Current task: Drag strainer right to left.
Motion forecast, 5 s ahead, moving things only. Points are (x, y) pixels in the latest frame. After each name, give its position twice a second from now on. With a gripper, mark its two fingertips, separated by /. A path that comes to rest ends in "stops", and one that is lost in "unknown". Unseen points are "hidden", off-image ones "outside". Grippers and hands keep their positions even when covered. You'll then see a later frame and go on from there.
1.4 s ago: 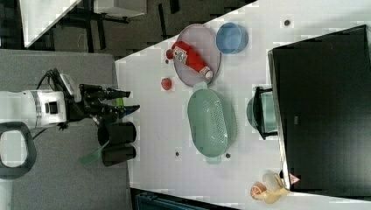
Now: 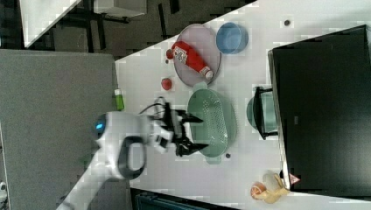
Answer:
green strainer: (212, 123) (212, 123) (211, 123) (210, 123) (202, 124) (189, 126) (178, 127) (170, 128) (162, 129) (154, 132) (156, 132)
black robot gripper: (203, 121)/(209, 145) (217, 115)/(221, 139) (218, 114)/(222, 137) (209, 117)/(213, 139) (199, 119)/(201, 140) (186, 120)/(188, 140) (175, 120)/(177, 140) (169, 121)/(171, 140) (162, 121)/(164, 140) (151, 124)/(153, 143) (143, 120)/(147, 140)

